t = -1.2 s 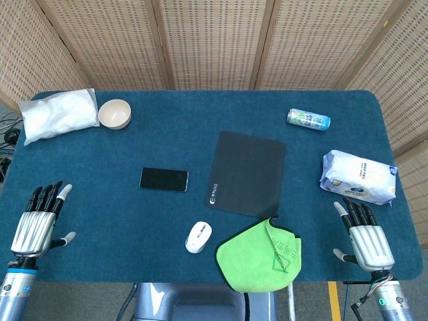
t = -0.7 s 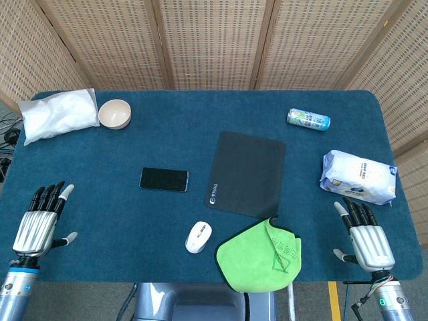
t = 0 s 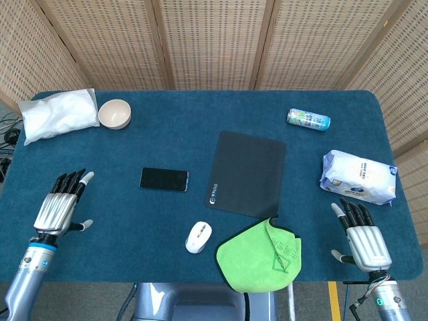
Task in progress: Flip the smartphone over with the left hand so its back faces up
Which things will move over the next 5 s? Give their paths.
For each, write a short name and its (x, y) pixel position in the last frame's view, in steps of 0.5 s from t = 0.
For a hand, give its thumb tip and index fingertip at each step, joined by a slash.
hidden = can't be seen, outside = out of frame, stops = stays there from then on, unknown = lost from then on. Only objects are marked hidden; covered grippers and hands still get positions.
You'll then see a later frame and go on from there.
left robot hand: (92, 221)/(93, 173) (120, 203)/(126, 163) (158, 198)/(167, 162) (167, 195)/(173, 162) (173, 193)/(178, 162) (179, 194)/(184, 164) stops
right robot hand: (332, 251)/(332, 204) (332, 250)/(334, 203) (335, 248)/(337, 201) (335, 249)/(338, 201) (336, 248)/(339, 201) (338, 247)/(340, 200) (338, 247)/(341, 200) stops

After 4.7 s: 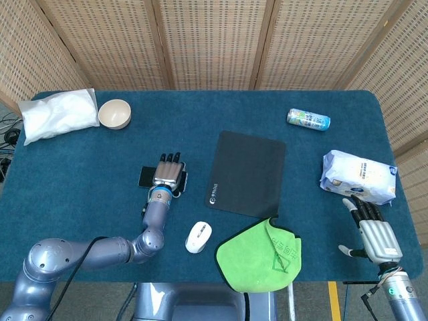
smartphone with light blue back: (163, 179) (163, 177) (160, 174) (159, 169) (156, 164) (154, 159) (153, 157) (149, 157) (143, 159) (130, 168) (127, 169)
left robot hand: (179, 195)/(185, 167) (179, 193)/(183, 165) (175, 189)/(180, 161) (171, 185)/(175, 156) (165, 179)/(168, 149) (160, 174)/(161, 143) (155, 170)/(157, 141) (149, 168)/(148, 140) (138, 167)/(137, 140) (121, 171)/(119, 144) (114, 172)/(112, 149)

